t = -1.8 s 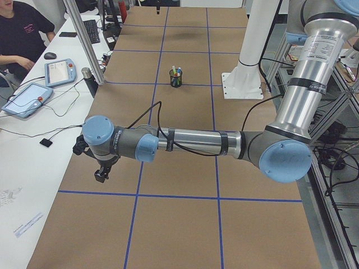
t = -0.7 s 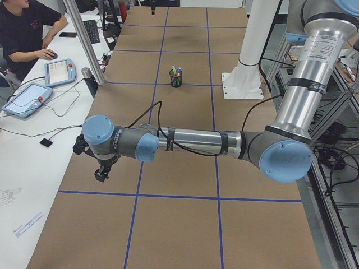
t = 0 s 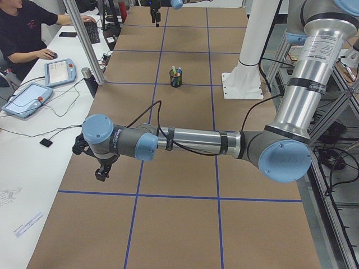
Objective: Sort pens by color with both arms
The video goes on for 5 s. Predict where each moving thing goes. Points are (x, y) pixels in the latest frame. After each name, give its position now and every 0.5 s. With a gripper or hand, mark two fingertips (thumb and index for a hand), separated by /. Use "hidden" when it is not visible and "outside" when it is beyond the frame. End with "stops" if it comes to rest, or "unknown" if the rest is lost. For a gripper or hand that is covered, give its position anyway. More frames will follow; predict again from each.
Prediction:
robot's right gripper: (157, 28)/(154, 24) (164, 37)/(160, 34) (171, 48)/(167, 44) (176, 56)/(172, 51) (176, 64)/(173, 58) (178, 67)/(175, 62) (179, 68)/(176, 64) (177, 73)/(174, 68) stops

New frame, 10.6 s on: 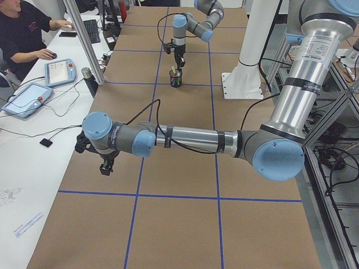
blue pen: (177, 77) (176, 73) (176, 69) (176, 64) (169, 57) (162, 50) (155, 51) (149, 59) (149, 65) (153, 69) (156, 73)
human hand on the left: (51, 52)/(55, 55) (37, 50)/(42, 53) (22, 48)/(29, 51) (8, 45)/(16, 49) stops
human hand on the right: (68, 27)/(75, 26) (51, 31)/(56, 33) (33, 35)/(37, 40) (15, 39)/(18, 47) (14, 39)/(17, 46) (14, 39)/(16, 46) (13, 39)/(15, 45) (13, 39)/(14, 45) (12, 39)/(13, 44) (10, 38)/(11, 43) (8, 37)/(10, 43)
robot's right gripper: (180, 72)/(179, 71) (181, 72)/(180, 71) (181, 67)/(180, 66) (179, 59)/(178, 58) (178, 52)/(177, 51) (169, 44)/(168, 43) (157, 44)/(157, 42) (151, 55)/(151, 53) (154, 62)/(154, 61) (157, 64)/(157, 63) (158, 65)/(157, 63)

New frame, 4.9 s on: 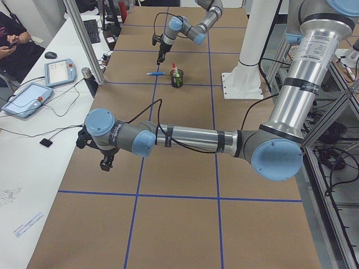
robot's left gripper: (110, 166)/(118, 147) (110, 166)/(117, 147) (107, 154)/(112, 135) (114, 123)/(115, 107) (125, 98)/(123, 83) (135, 82)/(132, 68) (144, 69)/(140, 58) (150, 62)/(145, 52) (159, 64)/(154, 56) (163, 62)/(158, 56) (166, 65)/(161, 59)
robot's right gripper: (157, 65)/(157, 63) (157, 64)/(156, 59) (155, 52)/(155, 48) (153, 41)/(152, 36) (151, 35)/(150, 29) stops

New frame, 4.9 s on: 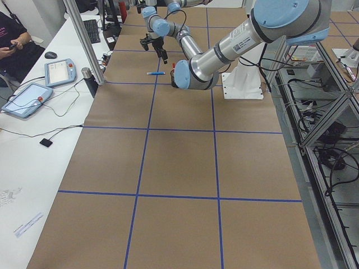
white pen with red cap: (176, 73) (176, 73) (176, 73) (176, 73) (176, 73) (176, 74) (176, 74) (177, 73) (177, 71) (178, 68) (176, 63)
robot's left gripper: (166, 64)/(160, 58) (171, 67)/(165, 61) (173, 68)/(168, 63) (173, 68)/(170, 64) (175, 68)/(172, 64) (176, 68)/(173, 65) (176, 69)/(174, 67) (176, 68)/(174, 67) (176, 68)/(175, 67) (179, 63)/(178, 62) (180, 55)/(179, 54)

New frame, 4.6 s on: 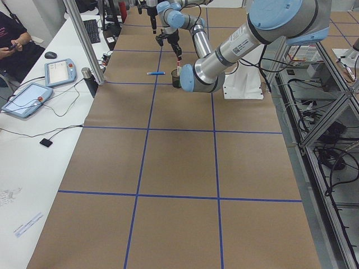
white pen with red cap: (178, 68) (175, 62) (162, 63) (149, 65) (139, 67) (142, 69) (144, 71) (144, 71) (149, 75) (152, 77) (152, 77)
robot's left gripper: (180, 61)/(179, 60) (177, 53)/(177, 52) (162, 52)/(162, 50) (149, 58)/(149, 56) (143, 64)/(143, 62) (146, 67)/(147, 65) (148, 67)/(148, 65) (149, 68)/(149, 66) (150, 68)/(150, 66) (151, 68)/(151, 65) (148, 66)/(149, 62)

